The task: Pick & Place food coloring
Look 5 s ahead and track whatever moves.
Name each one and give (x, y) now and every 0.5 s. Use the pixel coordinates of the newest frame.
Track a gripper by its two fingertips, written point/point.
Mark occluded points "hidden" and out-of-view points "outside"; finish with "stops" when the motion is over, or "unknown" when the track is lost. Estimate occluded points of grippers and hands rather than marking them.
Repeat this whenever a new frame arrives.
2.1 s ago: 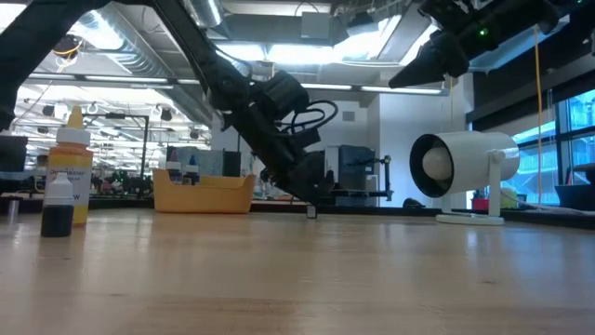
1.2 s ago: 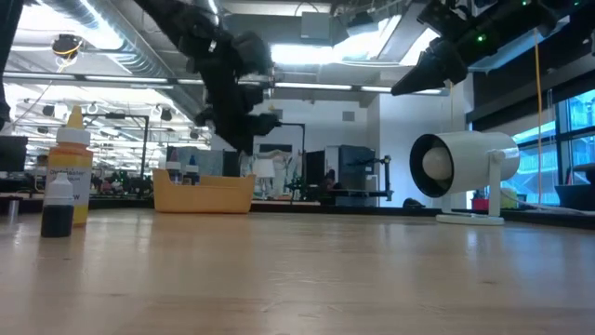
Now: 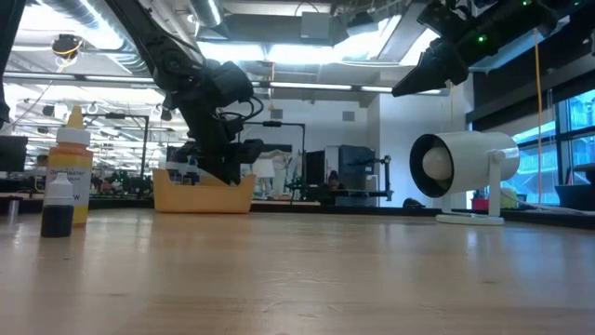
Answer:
robot's left gripper: (232, 183)/(239, 183) (244, 151)/(251, 151) (258, 97)/(264, 95) (267, 71)/(272, 67) (267, 61)/(272, 57) stops
robot's right gripper: (392, 95)/(393, 92) (392, 95)/(392, 92) (404, 96)/(399, 99) outside/(481, 37) outside outside outside outside outside outside outside

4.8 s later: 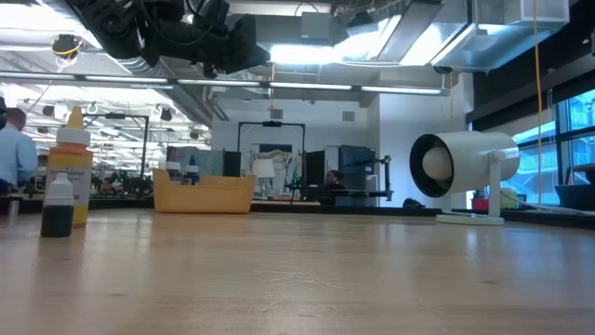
small red dropper bottle: hidden hidden hidden hidden hidden (400, 128) (329, 129) (304, 179) (299, 194) (299, 196) (298, 199)
robot's left gripper: (267, 61)/(272, 58) (267, 61)/(272, 58) (267, 61)/(272, 58) (267, 61)/(272, 58) (267, 60)/(272, 57) (267, 61)/(272, 58) (267, 65)/(272, 62) (266, 85)/(271, 83) (264, 96)/(269, 94) stops
robot's right gripper: outside outside outside outside outside (404, 127)/(399, 126) (318, 118)/(317, 119) (297, 178)/(297, 177) (300, 195)/(299, 194) stops

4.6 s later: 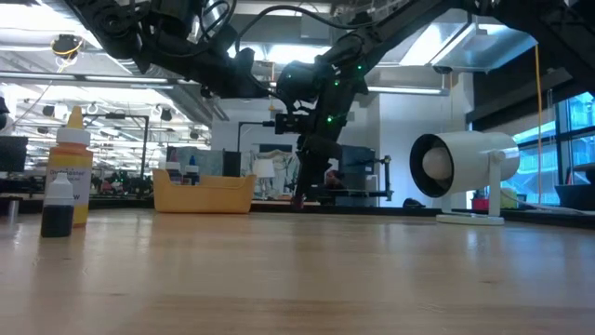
robot's left gripper: (264, 96)/(269, 94) (264, 96)/(269, 95) (264, 96)/(269, 95) (264, 96)/(269, 94) (266, 97)/(272, 93) (281, 100)/(287, 93) (290, 107)/(295, 102) (307, 139)/(312, 137) (301, 181)/(306, 184) stops
robot's right gripper: (299, 194)/(298, 193) (299, 195)/(298, 193) (322, 141)/(323, 140) (373, 96)/(373, 95) (413, 121)/(413, 117) stops

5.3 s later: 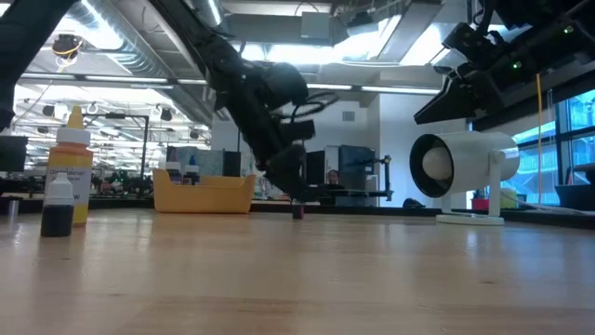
small red dropper bottle: (297, 205) (297, 205) (286, 200) (241, 146) hidden hidden hidden hidden hidden hidden hidden
robot's left gripper: (300, 199)/(305, 201) (300, 199)/(302, 201) (291, 195)/(293, 196) (244, 143)/(248, 144) (236, 187)/(240, 188) (236, 189)/(240, 190) (242, 170)/(255, 171) (263, 105)/(267, 99) (258, 120)/(265, 116) (273, 110)/(281, 102) (276, 108)/(277, 91)

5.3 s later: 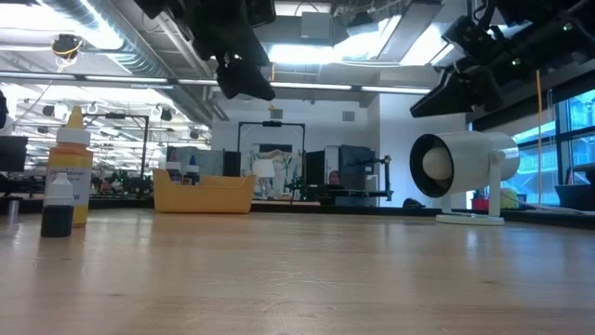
yellow food coloring bottle: (70, 171) (70, 171) (70, 171) (70, 171) (70, 171) (82, 168) (179, 142) (209, 134) (199, 153) (194, 173) (192, 181)
robot's left gripper: (272, 97)/(265, 65) (198, 143)/(199, 125) (106, 150)/(111, 143) (77, 147)/(82, 139) (79, 147)/(82, 142) (80, 150)/(81, 147) (183, 124)/(188, 119) (213, 112)/(218, 110) (194, 149)/(200, 150) (191, 169)/(197, 172) (194, 172)/(199, 174)

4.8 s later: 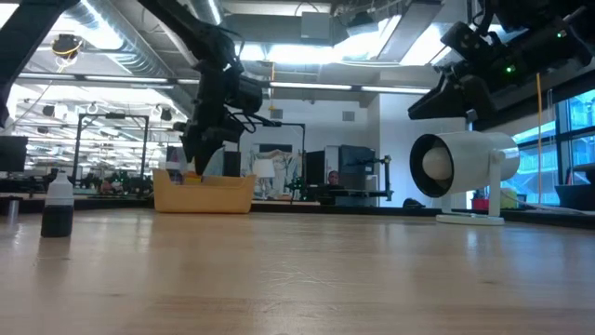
robot's left gripper: (193, 172)/(199, 174) (192, 171)/(198, 174) (191, 170)/(199, 174) (189, 162)/(197, 166) (213, 147)/(221, 149) (251, 106)/(254, 99) (227, 87)/(223, 68) (153, 138)/(138, 124) (93, 174)/(69, 169) (90, 175)/(64, 168) (90, 174)/(61, 168)
robot's right gripper: (409, 117)/(408, 112) (409, 117)/(408, 112) (409, 117)/(408, 112) (409, 117)/(408, 112) (409, 117)/(408, 112) (409, 117)/(408, 112) (407, 115)/(406, 110) (406, 111)/(404, 107) (403, 104)/(402, 101) stops

